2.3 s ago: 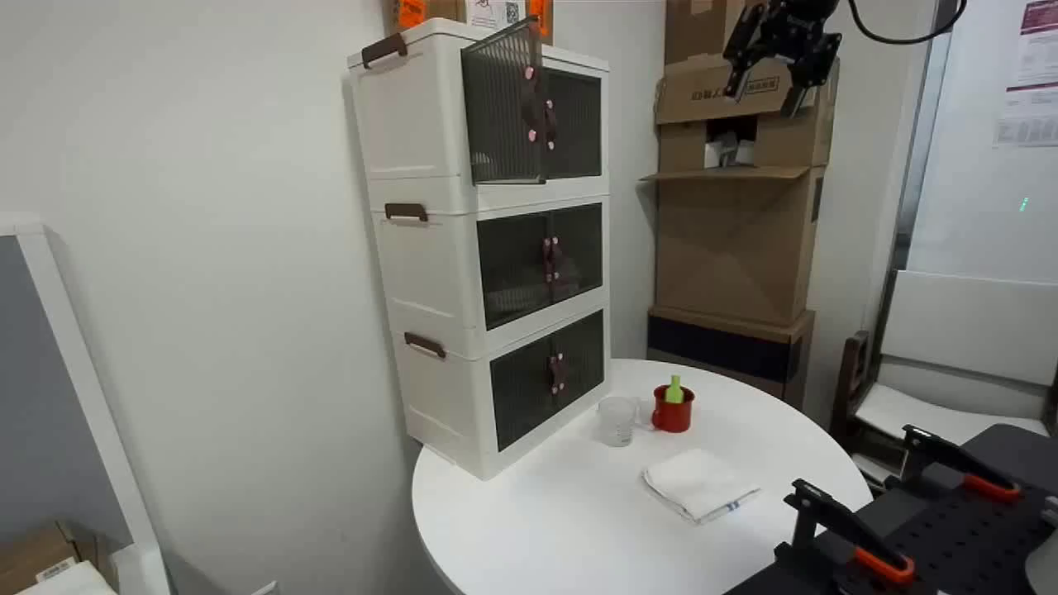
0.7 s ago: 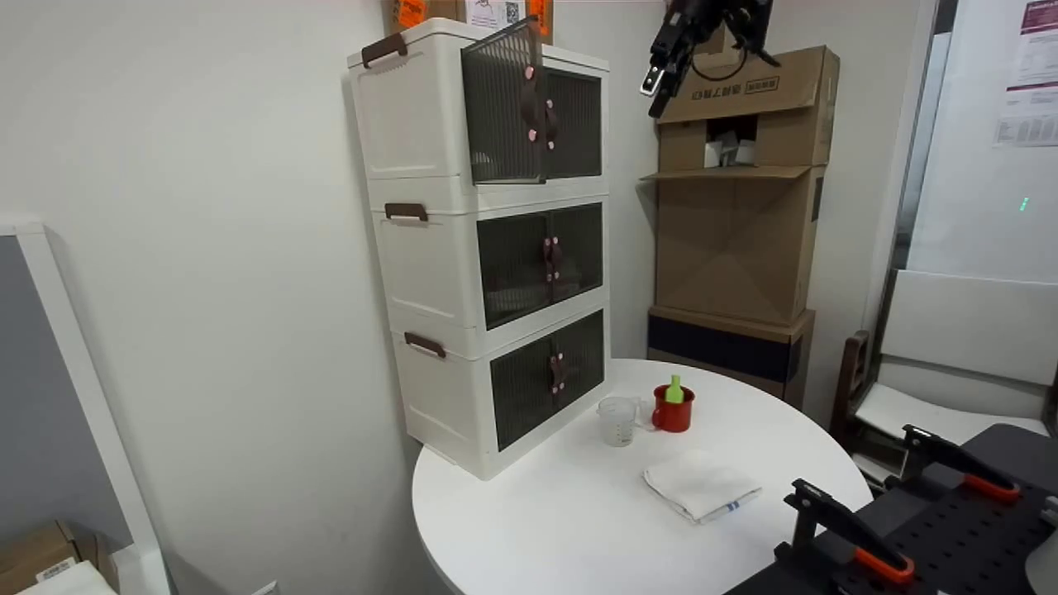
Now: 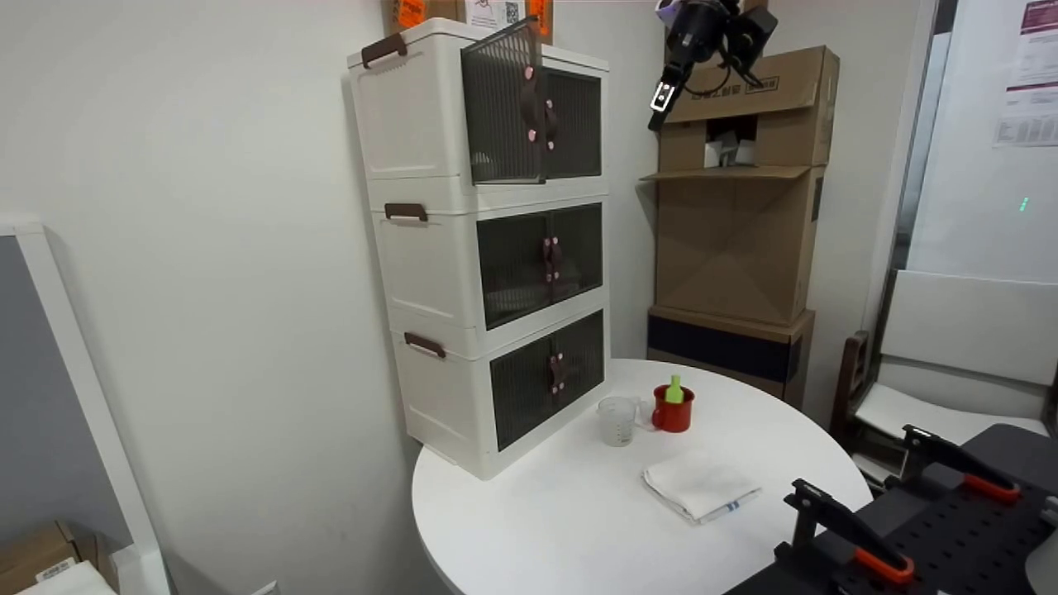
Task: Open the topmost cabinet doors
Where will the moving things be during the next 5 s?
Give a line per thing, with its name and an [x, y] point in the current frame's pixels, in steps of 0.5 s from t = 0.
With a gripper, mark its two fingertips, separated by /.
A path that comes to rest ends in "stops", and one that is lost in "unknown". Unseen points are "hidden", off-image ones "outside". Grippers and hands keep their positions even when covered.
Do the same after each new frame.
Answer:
gripper: [655, 133]/[657, 115] [620, 119]/[627, 96] [600, 109]/[619, 87] [594, 100]/[601, 84] [574, 116]/[579, 102] [561, 120]/[565, 110] [549, 128]/[553, 117] [546, 129]/[549, 122] [549, 131]/[549, 129] [554, 130]/[554, 129] [568, 128]/[568, 128]

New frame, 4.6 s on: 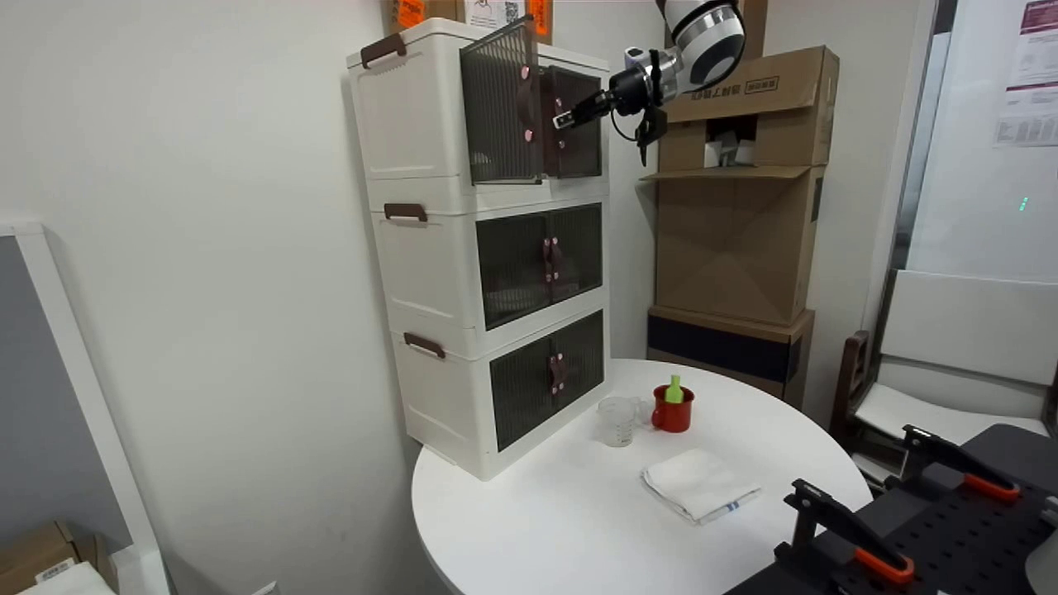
gripper: [555, 129]/[555, 129] [571, 128]/[572, 127] [581, 117]/[583, 110] [598, 87]/[600, 72] [605, 6]/outside outside outside outside outside outside outside

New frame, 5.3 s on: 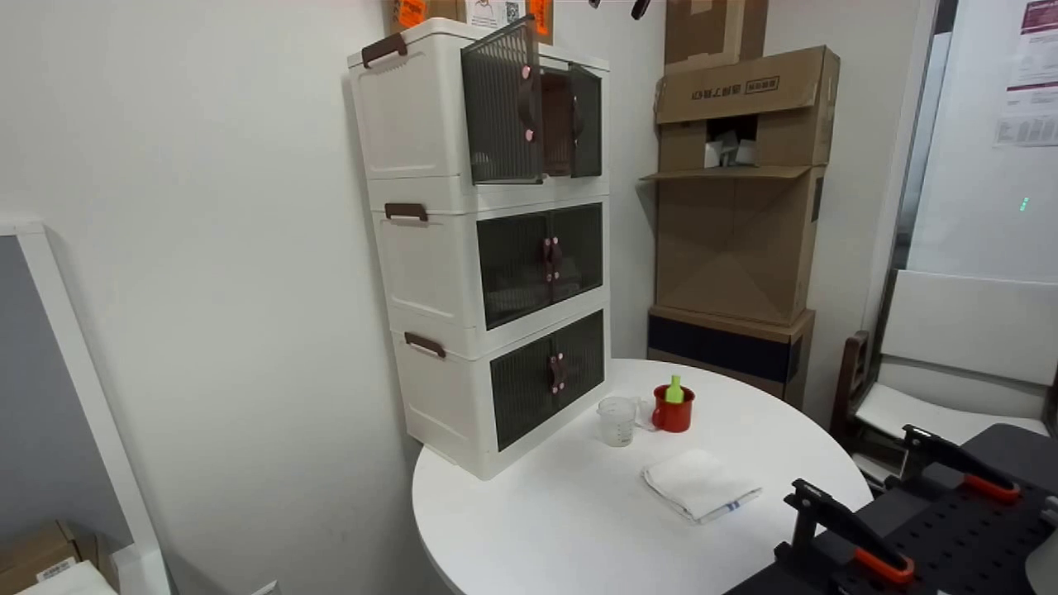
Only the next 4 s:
ribbed translucent cabinet door with brown handle: [585, 122] [585, 122] [585, 122] [587, 122] [607, 122] [627, 121] [642, 121] stops
gripper: [635, 18]/[595, 9] [640, 46]/[596, 34] [610, 74]/[566, 60] [604, 88]/[562, 75] [631, 84]/[588, 76] [678, 85]/[634, 81] [723, 77]/[678, 76] [721, 35]/[673, 33] [663, 85]/[615, 85]

